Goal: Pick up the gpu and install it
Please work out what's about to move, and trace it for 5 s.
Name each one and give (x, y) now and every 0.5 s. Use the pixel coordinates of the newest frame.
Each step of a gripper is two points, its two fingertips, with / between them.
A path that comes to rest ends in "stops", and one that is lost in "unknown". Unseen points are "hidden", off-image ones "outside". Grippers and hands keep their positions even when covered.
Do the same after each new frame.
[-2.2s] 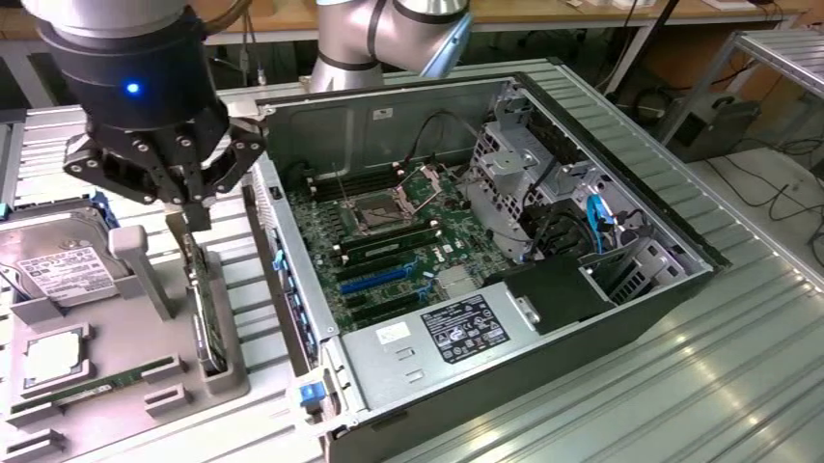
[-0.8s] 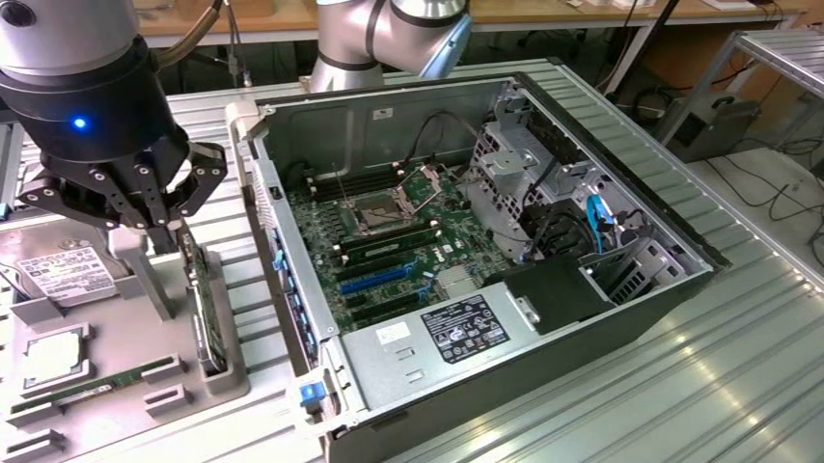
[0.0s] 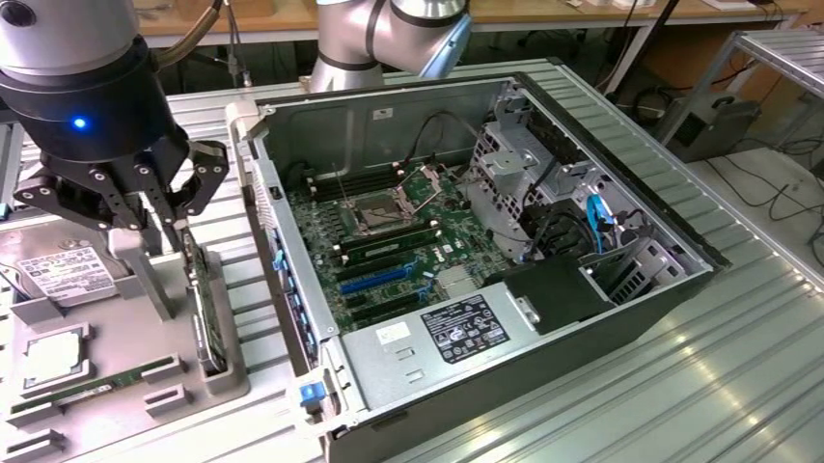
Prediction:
gripper: (178, 246)/(163, 249) (191, 243)/(149, 251) (194, 249)/(153, 257) (197, 258)/(157, 266) (194, 267)/(155, 276) (192, 274)/(153, 283) (195, 279)/(157, 288) (199, 281)/(162, 290) (205, 284)/(169, 293) (207, 289)/(172, 298) (209, 293)/(174, 302)

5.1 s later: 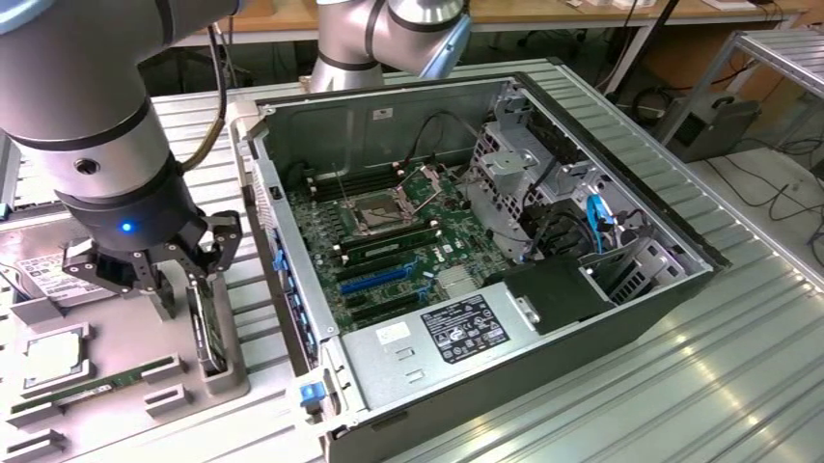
gripper: (209, 293)/(174, 302) (211, 296)/(176, 305) (213, 301)/(179, 310) (216, 304)/(182, 313) (216, 305)/(183, 314) (216, 306)/(183, 315) (217, 306)/(184, 315) (217, 306)/(184, 316) (217, 307)/(185, 316) (214, 308)/(189, 315) (210, 310)/(193, 314)

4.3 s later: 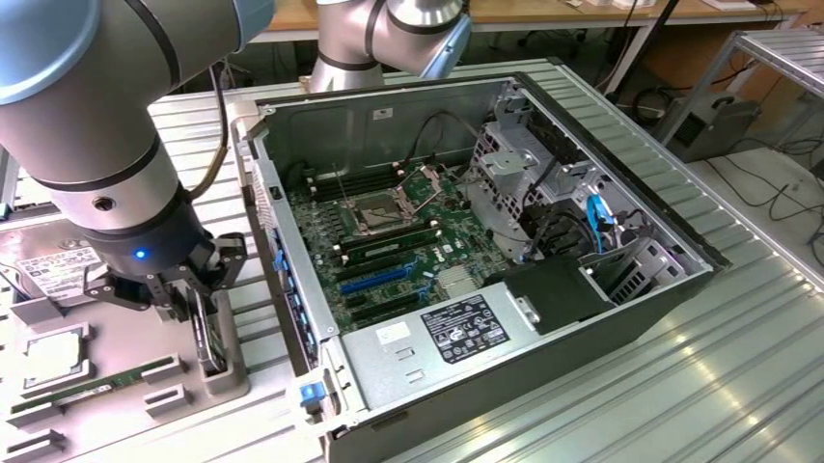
graphics card: (202, 306) (203, 306) (203, 306) (203, 306) (203, 304) (202, 299) (200, 294) (196, 285) (194, 272) (193, 260) (198, 247)
gripper: (214, 308)/(188, 315) (210, 309)/(193, 314) (210, 309)/(193, 314) (211, 308)/(195, 313) (212, 307)/(196, 312) (210, 299)/(194, 305) (208, 292)/(191, 298) (204, 280)/(186, 286) (200, 266)/(181, 272) (199, 252)/(179, 258) (201, 238)/(180, 244)

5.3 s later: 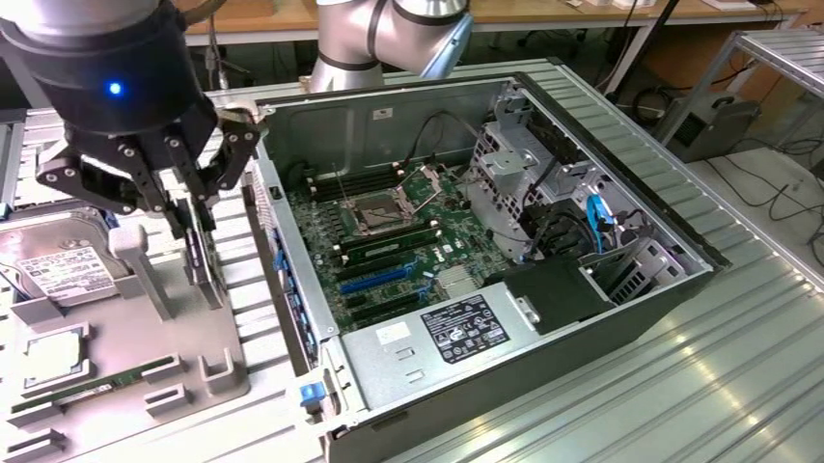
graphics card: (201, 237) (214, 217) (245, 199) (274, 189) (301, 185) (328, 185) (356, 185) (380, 185) (399, 185) (419, 186) (437, 187)
gripper: (207, 227)/(185, 233) (224, 203)/(202, 209) (251, 178)/(229, 184) (277, 168)/(256, 173) (304, 163)/(284, 167) (334, 160)/(315, 164) (360, 162)/(342, 166) (381, 163)/(364, 167) (401, 163)/(385, 167) (419, 163)/(404, 167) (436, 164)/(422, 167)

